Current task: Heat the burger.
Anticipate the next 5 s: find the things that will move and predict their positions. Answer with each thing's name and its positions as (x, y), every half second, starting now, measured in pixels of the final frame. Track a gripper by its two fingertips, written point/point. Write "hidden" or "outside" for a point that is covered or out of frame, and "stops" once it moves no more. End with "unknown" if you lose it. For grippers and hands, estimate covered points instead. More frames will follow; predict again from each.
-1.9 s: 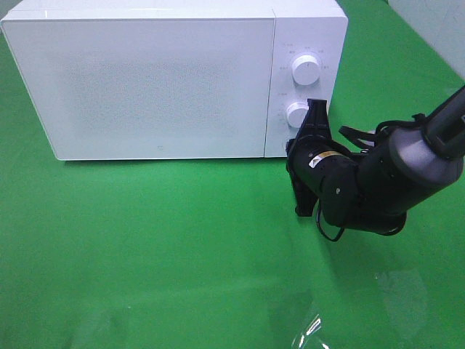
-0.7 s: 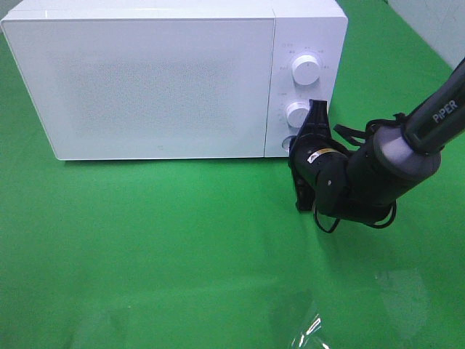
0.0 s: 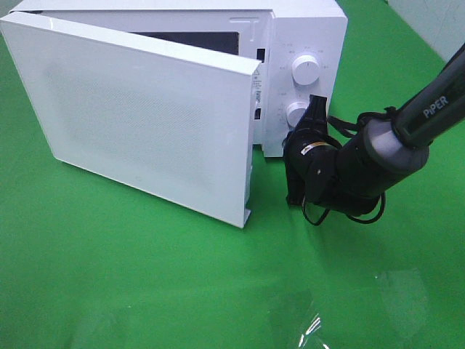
white microwave door: (135, 116) (90, 150) (77, 160) (73, 163) stops
right gripper: (291, 140)/(291, 145) (291, 140)/(291, 145) (291, 140)/(291, 145) (296, 143)/(296, 149) (304, 150)/(304, 156) (301, 156)/(303, 162) (296, 169)/(298, 175) (294, 186)/(296, 193) (298, 185)/(297, 190) (294, 160)/(290, 178) (291, 137)/(288, 178)

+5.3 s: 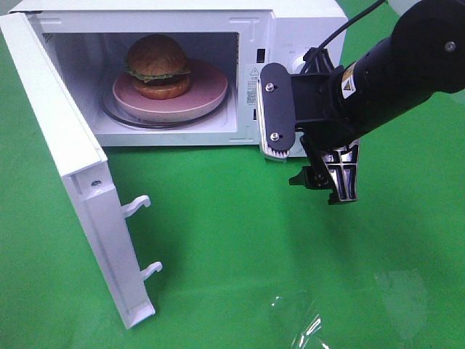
right gripper: (292, 125)/(289, 182) (283, 116)/(281, 174) (268, 106)/(268, 164) (246, 94)/(249, 151) (226, 88)/(229, 143) (206, 87)/(208, 141) (195, 85)/(198, 138) (185, 84)/(187, 135) (179, 86)/(182, 137) (178, 93)/(180, 144) (177, 102)/(179, 136)

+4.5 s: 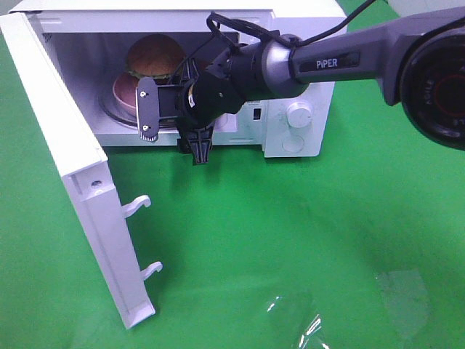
pink plate: (170, 90) (171, 91) (172, 92) (175, 93) (177, 98) (173, 96) (171, 98) (172, 105) (178, 109) (199, 115) (234, 126)
burger with lettuce: (158, 67) (159, 68) (161, 69) (165, 70) (165, 73) (159, 70) (154, 73) (152, 80) (157, 82) (176, 87) (211, 94)
right gripper: (178, 93)/(180, 144) (177, 102)/(179, 136) (176, 110)/(177, 128) (178, 113)/(180, 124) (184, 117)/(186, 127) (188, 115)/(191, 124) (194, 118)/(197, 127) (202, 125)/(206, 134) (214, 130)/(218, 139) (240, 139)/(244, 148) (280, 150)/(284, 160)

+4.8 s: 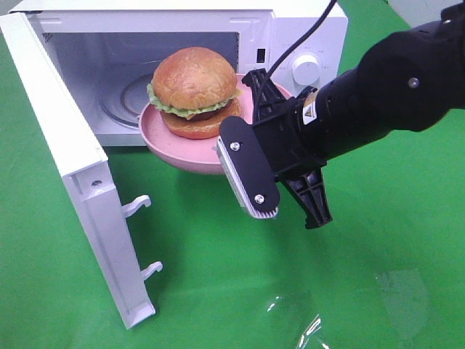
pink plate: (218, 123) (257, 130) (296, 137) (347, 141) (418, 136) (461, 124) hidden hidden hidden hidden (464, 247)
burger with lettuce: (195, 93) (235, 95) (275, 97) (327, 97) (406, 95) (458, 89) hidden hidden hidden hidden hidden
right gripper: (263, 147)/(267, 156) (305, 155)/(309, 166) (347, 163)/(351, 176) (397, 168)/(401, 182) (447, 160)/(448, 173) (464, 157)/(464, 169) (464, 190)/(464, 201) (464, 223)/(464, 232) (462, 242)/(460, 251) (460, 245)/(454, 258) (460, 246)/(451, 263)

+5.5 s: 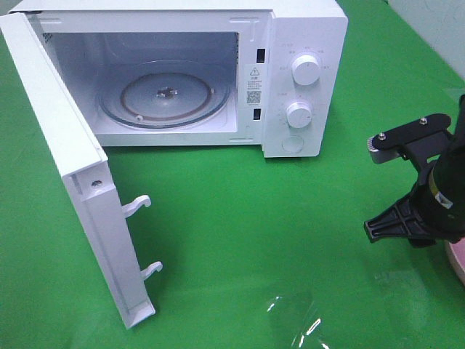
right gripper: (459, 222)/(445, 242) (464, 222)/(454, 245) (464, 207)/(456, 245) outside outside outside outside outside outside outside outside

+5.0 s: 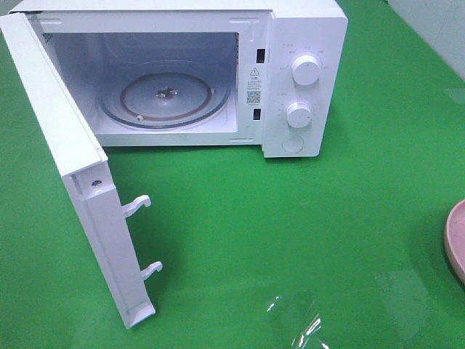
white microwave door: (73, 163) (73, 163) (73, 163) (73, 163) (73, 163) (73, 163) (73, 163) (124, 129) (147, 96) (148, 94) (149, 91)
left gripper: outside outside outside outside outside outside (45, 145)/(49, 151) (91, 121)/(96, 127) (134, 94)/(139, 97) (156, 63)/(162, 66) (183, 74)/(189, 77)

